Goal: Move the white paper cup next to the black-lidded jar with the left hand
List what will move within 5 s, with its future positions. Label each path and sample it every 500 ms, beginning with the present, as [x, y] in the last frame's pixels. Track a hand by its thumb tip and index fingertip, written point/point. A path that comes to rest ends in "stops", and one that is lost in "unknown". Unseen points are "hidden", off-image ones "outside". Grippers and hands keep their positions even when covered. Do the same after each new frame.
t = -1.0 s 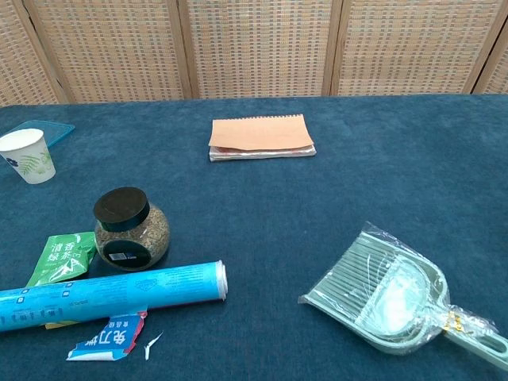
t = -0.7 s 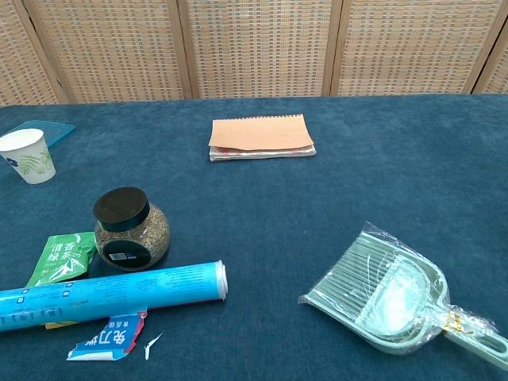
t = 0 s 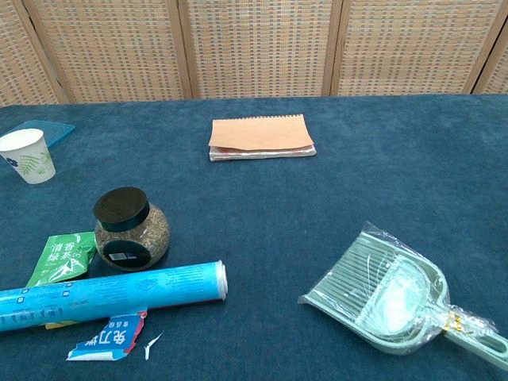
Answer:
white paper cup with leaf print: [28, 156] [28, 156] [28, 156] [28, 156] [28, 156] [28, 156] [27, 159] [29, 150] [59, 122] [144, 109] [192, 144]
left five-fingered robot hand: outside outside outside outside outside [3, 164]/[18, 120] [16, 167]/[23, 140] [17, 159]/[24, 130] [44, 132]/[55, 98] [124, 121]/[144, 75] [168, 157]/[200, 108]

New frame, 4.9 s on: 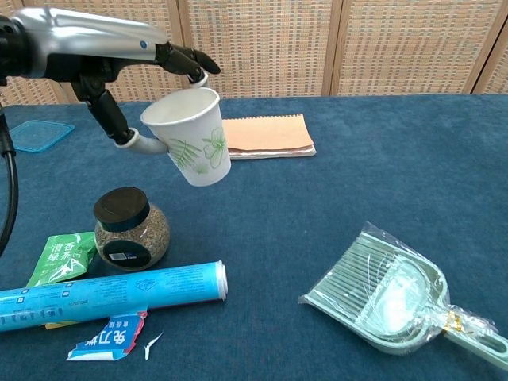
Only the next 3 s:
white paper cup with leaf print: [190, 136] [197, 195] [190, 212] [186, 219] [188, 229] stops
left five-fingered robot hand: [167, 148]/[198, 98] [177, 207]/[212, 164] [173, 223]/[202, 182] [168, 229]/[198, 190] [168, 234]/[202, 196] [162, 203]/[214, 142] [96, 128]/[144, 40]

